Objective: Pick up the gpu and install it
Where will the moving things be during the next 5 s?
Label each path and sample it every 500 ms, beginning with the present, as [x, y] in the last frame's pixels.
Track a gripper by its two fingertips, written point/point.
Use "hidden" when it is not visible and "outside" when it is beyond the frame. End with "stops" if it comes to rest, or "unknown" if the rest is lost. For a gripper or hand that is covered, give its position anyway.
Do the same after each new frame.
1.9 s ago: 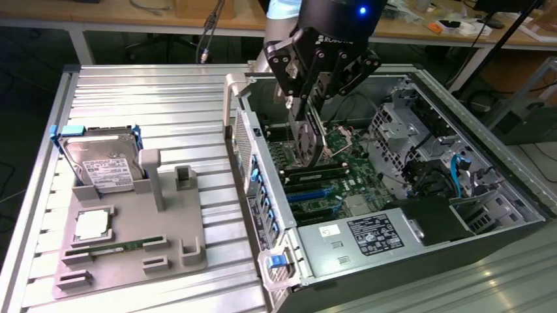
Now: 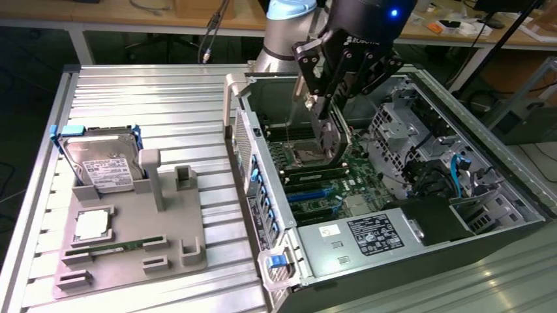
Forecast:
graphics card with black fan: [324, 121] [330, 119] [335, 119] [341, 118] [346, 117] [353, 115] [367, 113] [376, 111] stops
gripper: [332, 113]/[321, 113] [338, 112]/[326, 112] [343, 112]/[332, 112] [349, 112]/[338, 112] [356, 111]/[345, 111] [362, 111]/[351, 111] [372, 110]/[362, 110] [387, 109]/[377, 109] stops

